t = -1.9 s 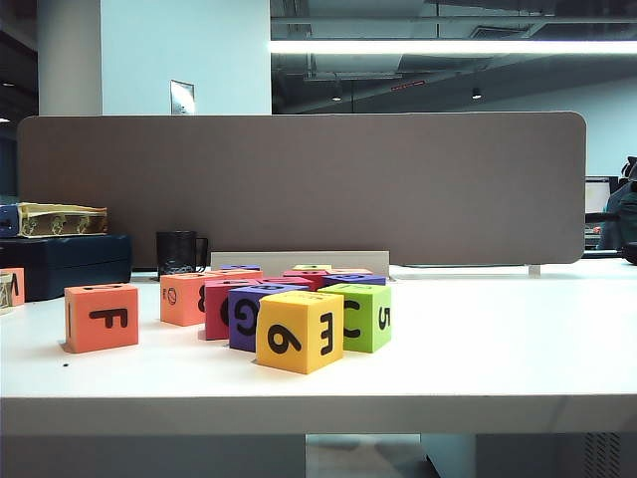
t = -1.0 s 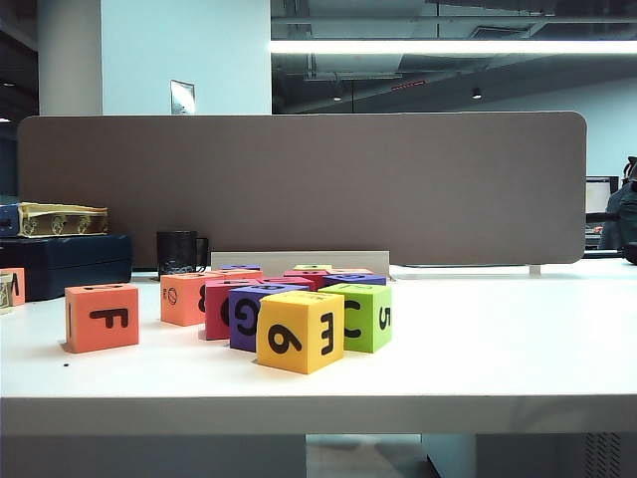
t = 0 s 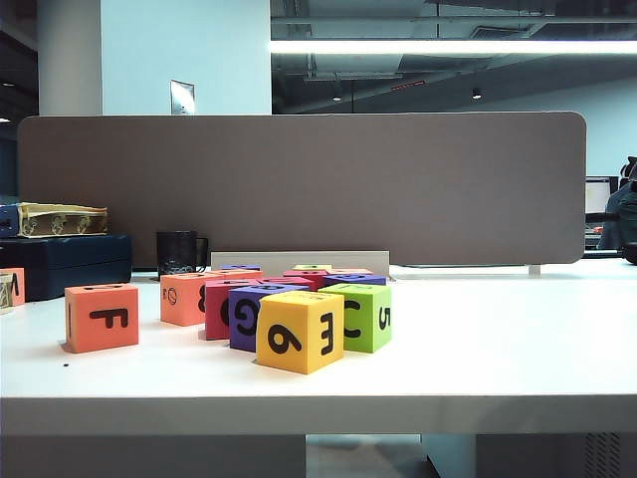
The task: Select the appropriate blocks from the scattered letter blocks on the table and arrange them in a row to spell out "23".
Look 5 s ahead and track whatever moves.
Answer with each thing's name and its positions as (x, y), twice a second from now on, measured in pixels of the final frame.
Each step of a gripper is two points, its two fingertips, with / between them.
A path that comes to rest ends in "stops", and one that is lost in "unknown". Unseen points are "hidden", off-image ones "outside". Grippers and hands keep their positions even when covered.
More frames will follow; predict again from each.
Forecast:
robot's left gripper: outside outside outside outside outside outside (42, 86)/(43, 85) (84, 162)/(86, 162) (100, 217)/(125, 220) (92, 259)/(124, 275) (93, 292)/(123, 312)

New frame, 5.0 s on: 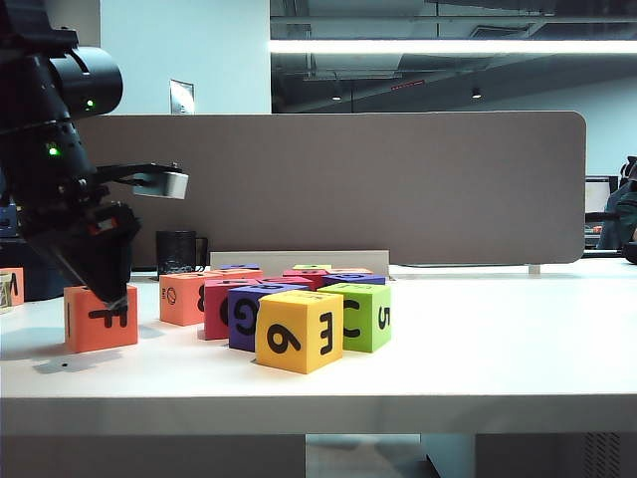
orange block with I and F: (102, 318) (108, 306) (126, 278) (223, 197) (383, 173) (432, 231) (403, 269) (325, 281) (322, 263) (367, 250) (389, 279)
purple block with G: (269, 319) (269, 319) (269, 319) (269, 319) (269, 319) (269, 319) (252, 319) (215, 320) (203, 321) stops
green block with 5: (354, 317) (354, 317) (354, 317) (354, 317) (354, 317) (354, 317) (327, 316) (269, 313) (238, 311) (226, 310) (226, 310)
red block with a round character: (234, 310) (234, 310) (234, 310) (234, 310) (234, 310) (234, 310) (224, 309) (203, 308) (183, 307) (171, 306) (171, 306)
red block with X: (284, 305) (284, 305) (284, 305) (284, 305) (284, 305) (284, 305) (276, 304) (259, 301) (253, 300) stops
robot's left gripper: (93, 292)/(123, 312) (97, 311)/(116, 322) (103, 307)/(131, 314) (193, 187)/(233, 179) (365, 158)/(410, 142) (412, 263)/(464, 247) (388, 281)/(440, 272) (295, 286)/(342, 288) (249, 283)/(292, 284) (345, 245)/(392, 242) (377, 304)/(428, 302)

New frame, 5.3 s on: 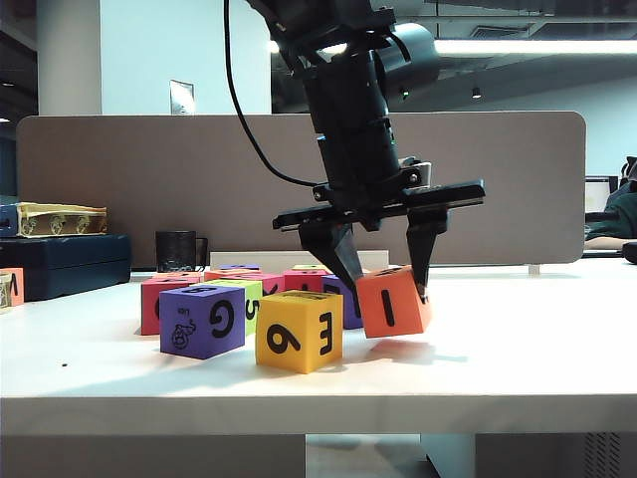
orange block with I and F: (393, 302) (386, 304) (388, 320) stops
yellow block with 6 and E: (300, 331) (300, 331) (298, 333) (298, 333) (298, 333) (293, 331) (276, 326) (220, 262) (155, 233) (120, 258) (119, 279)
purple block with G: (202, 321) (202, 321) (202, 321) (202, 321) (202, 321) (202, 321) (202, 321) (189, 315) stops
robot's left gripper: (371, 302)/(423, 300) (363, 306)/(415, 301) (351, 324)/(440, 318) (325, 244)/(399, 254) (284, 264)/(358, 274) (271, 320)/(339, 336) (255, 329)/(294, 347) (227, 248)/(261, 261) (123, 226)/(158, 235) (97, 261)/(161, 271) (170, 206)/(229, 198)

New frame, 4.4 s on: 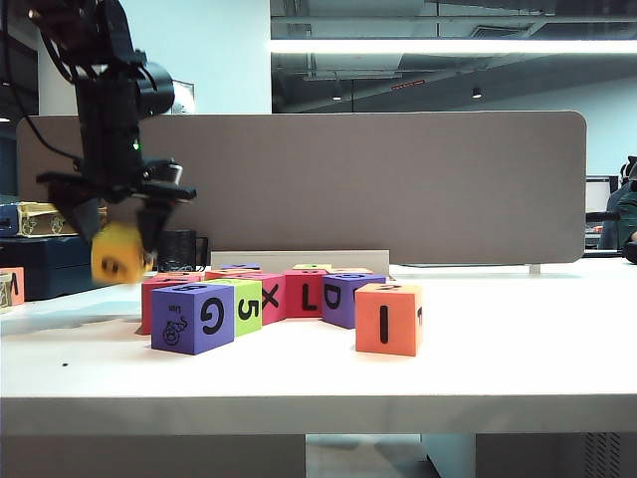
yellow block with 6 and E: (120, 254) (119, 275) (118, 292) stops
green block with O and W: (312, 284) (312, 284) (312, 284) (312, 284) (312, 284) (310, 284) (308, 271) (332, 219) (402, 185) (474, 210) (455, 274)
robot's left gripper: (105, 254)/(149, 261) (128, 219)/(189, 221) (258, 199)/(317, 187) (287, 241)/(346, 234) (285, 244)/(344, 236) (280, 272)/(338, 267) (291, 278)/(325, 276) (316, 204)/(347, 198) (375, 185)/(411, 167) (451, 198)/(501, 185) (428, 262)/(482, 256)

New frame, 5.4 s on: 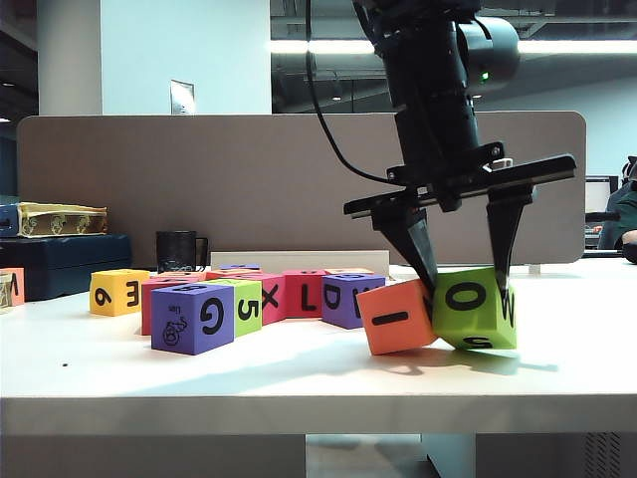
orange block with I and F: (398, 316) (354, 311) (328, 309) (313, 312) (309, 316) stops
green block with O and W: (475, 309) (426, 303) (379, 268) (379, 243) (402, 240) (416, 267) (409, 306) (405, 318) stops
robot's left gripper: (446, 299)/(503, 295) (404, 290)/(457, 294) (358, 239)/(405, 247) (335, 223)/(379, 233) (399, 214)/(448, 212) (393, 250)/(443, 251) (388, 293)/(438, 298) (361, 312)/(438, 323) (356, 255)/(426, 266) (293, 249)/(350, 255) (284, 291)/(344, 296)

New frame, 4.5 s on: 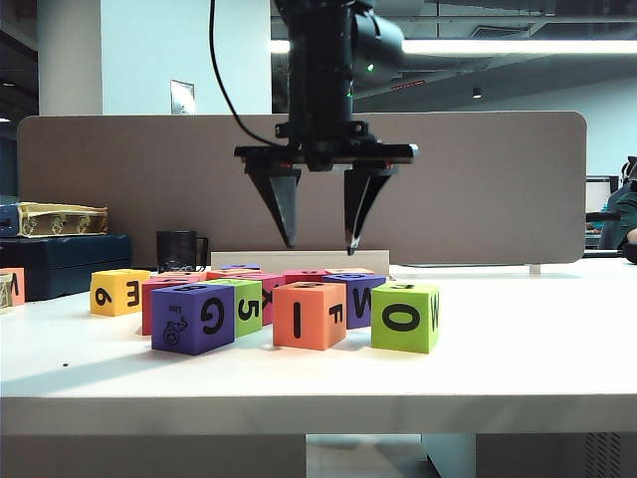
orange block with I and F: (309, 316) (306, 312) (304, 308) (310, 314) (312, 315) (324, 315) (333, 315) (333, 315) (333, 315) (335, 315) (353, 316)
green block with O and W: (405, 318) (405, 318) (405, 318) (405, 318) (405, 318) (407, 318) (417, 319) stops
robot's left gripper: (294, 247)/(351, 253) (283, 291)/(344, 296) (260, 261)/(316, 273) (289, 250)/(349, 253) (275, 297)/(343, 305) (300, 309)/(369, 310) (311, 309)/(380, 306) (280, 246)/(343, 248) (266, 249)/(281, 251) (291, 287)/(293, 287) (322, 301)/(324, 300)

